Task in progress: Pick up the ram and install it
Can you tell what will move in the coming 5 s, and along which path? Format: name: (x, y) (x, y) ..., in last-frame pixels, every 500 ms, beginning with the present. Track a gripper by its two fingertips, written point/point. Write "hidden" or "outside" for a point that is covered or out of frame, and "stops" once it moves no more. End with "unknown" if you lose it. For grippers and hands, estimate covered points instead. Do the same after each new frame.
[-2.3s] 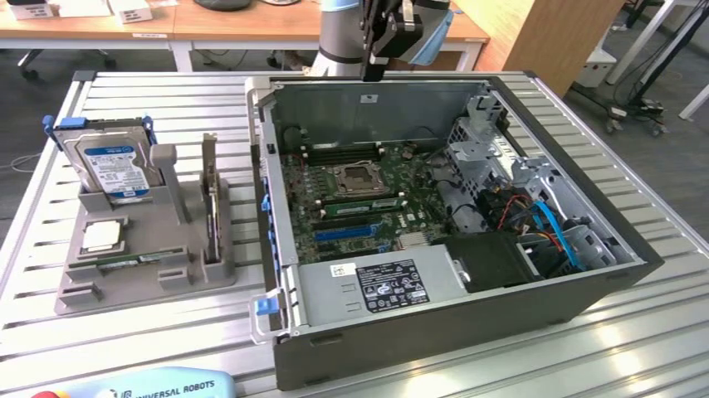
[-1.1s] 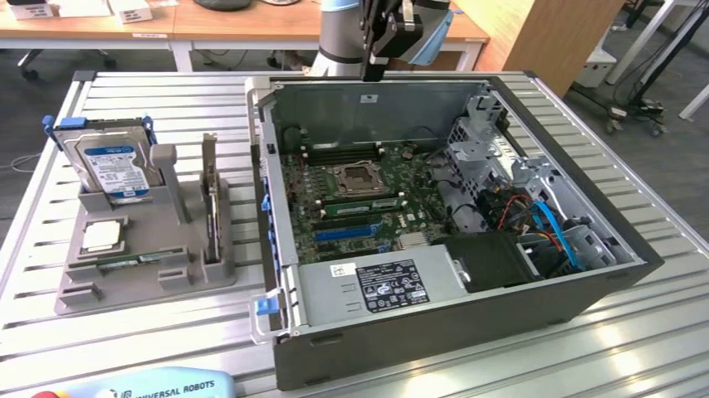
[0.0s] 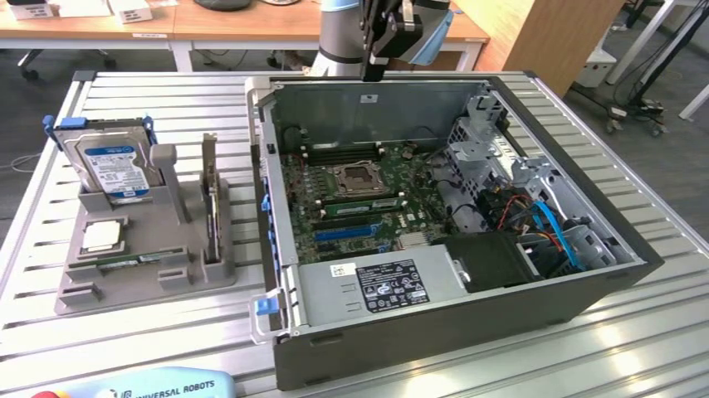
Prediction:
gripper: (370, 77)/(370, 78) (369, 82)/(369, 82) (368, 88)/(368, 88) (366, 100)/(366, 101) (364, 107)/(364, 107) (363, 113)/(363, 113) (362, 119)/(362, 119) (361, 125)/(361, 125) (360, 130)/(360, 131) (359, 137)/(359, 137) (358, 142)/(358, 142)

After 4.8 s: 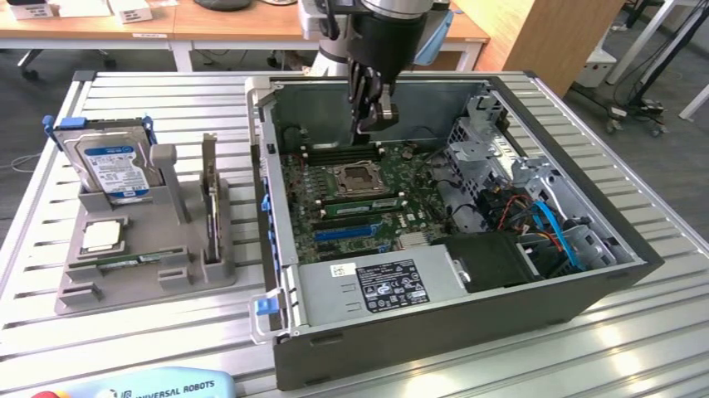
gripper: (358, 140)/(358, 140) (357, 145)/(357, 145) (356, 150)/(356, 150) (355, 155)/(355, 155) (355, 158)/(355, 158) (356, 158)/(356, 158) (364, 157)/(364, 157) (373, 156)/(373, 156) (381, 156)/(381, 156) stops

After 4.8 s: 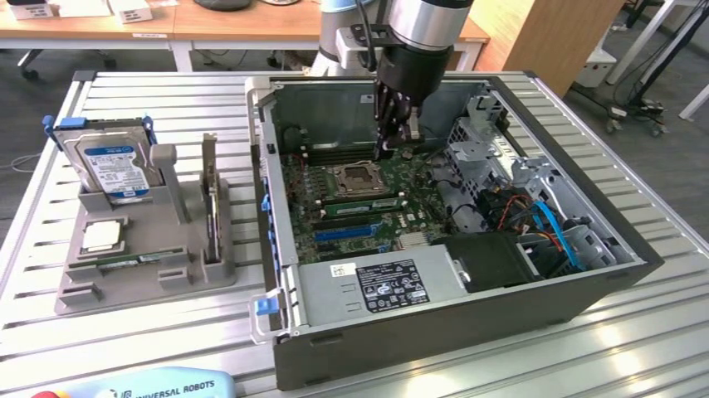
gripper: (383, 156)/(383, 156) (383, 156)/(383, 156) (382, 157)/(382, 157) (381, 161)/(381, 161) (381, 163)/(381, 163) (380, 166)/(380, 166) (380, 169)/(380, 169) (379, 172)/(379, 172) stops

